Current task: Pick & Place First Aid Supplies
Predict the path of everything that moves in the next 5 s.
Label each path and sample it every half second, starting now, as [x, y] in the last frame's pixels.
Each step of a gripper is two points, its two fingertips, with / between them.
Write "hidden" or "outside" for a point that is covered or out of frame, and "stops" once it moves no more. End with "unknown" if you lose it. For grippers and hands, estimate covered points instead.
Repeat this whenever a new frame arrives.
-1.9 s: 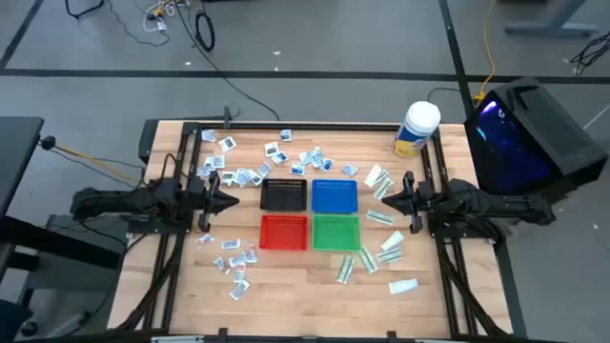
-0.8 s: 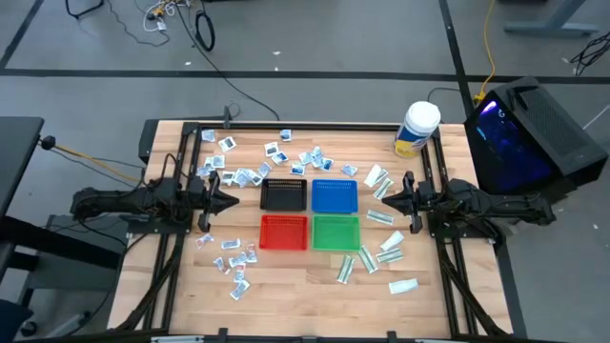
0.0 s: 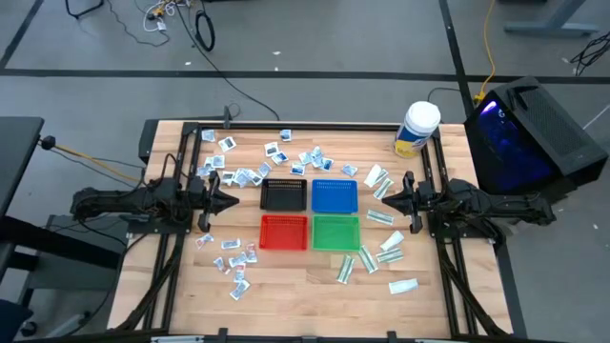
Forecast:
robot's left gripper: [239, 200]/[238, 201] [239, 200]/[238, 201] [239, 200]/[238, 201] [239, 200]/[238, 201] [229, 184]/[229, 185] [186, 158]/[186, 159] [166, 133]/[166, 134] [214, 120]/[214, 121] [252, 129]/[253, 130] [266, 128]/[267, 129] [254, 127]/[254, 128]

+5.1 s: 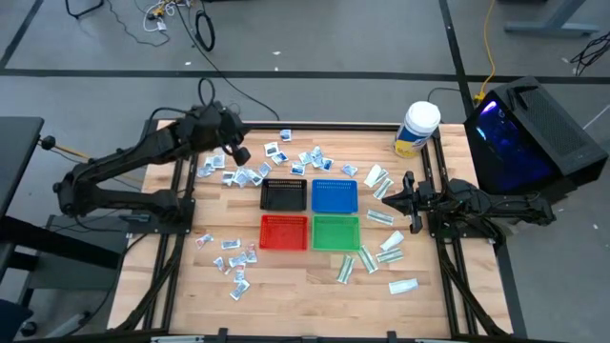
robot's left gripper: [252, 126]/[253, 127] [241, 137]/[246, 145] [234, 160]/[239, 176] [231, 163]/[232, 180] [230, 167]/[230, 184] [230, 165]/[227, 182] [228, 165]/[225, 183] [232, 164]/[229, 181] [235, 164]/[231, 182] [235, 163]/[232, 181] [240, 169]/[236, 187]

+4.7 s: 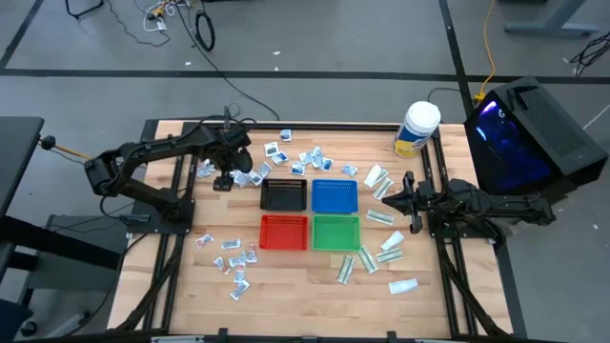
robot's left gripper: [236, 164]/[233, 181] [241, 170]/[236, 188] [237, 168]/[232, 185] [231, 168]/[226, 184] [234, 166]/[230, 183] [228, 170]/[224, 187] [230, 171]/[227, 188] [229, 176]/[226, 186] [228, 175]/[226, 183] [229, 173]/[227, 182] [231, 170]/[229, 186]

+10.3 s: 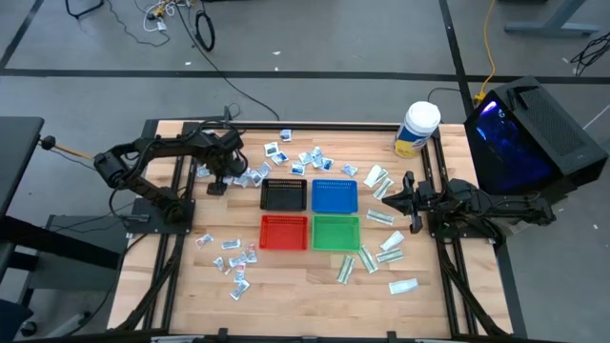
small white and blue wipe packet: [227, 177] [227, 177] [227, 177] [227, 176] [234, 173] [248, 168] [266, 173] [277, 184] hidden hidden hidden
robot's left gripper: [230, 171]/[226, 188] [229, 175]/[226, 186] [228, 175]/[225, 185] [225, 171]/[222, 182] [231, 164]/[229, 176] [253, 150]/[252, 163] [272, 159]/[271, 172] [281, 177]/[280, 190] [281, 187]/[280, 198] [282, 186]/[281, 200] [279, 177]/[279, 197]

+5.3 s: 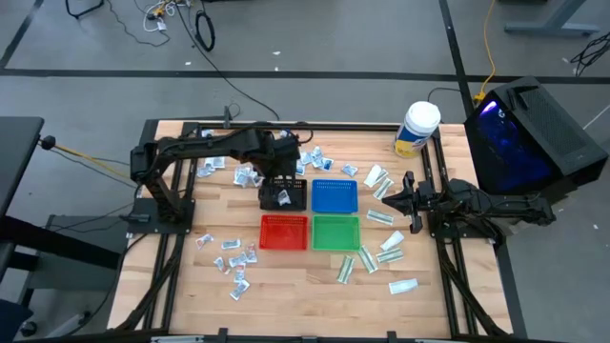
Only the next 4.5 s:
robot's left gripper: [277, 168]/[276, 190] [264, 173]/[262, 195] [245, 190]/[243, 212] [234, 211]/[230, 233] [238, 220]/[235, 243] [237, 229]/[237, 252] [232, 231]/[232, 253] [230, 232]/[229, 253] [229, 237]/[228, 251] [230, 241]/[230, 248]

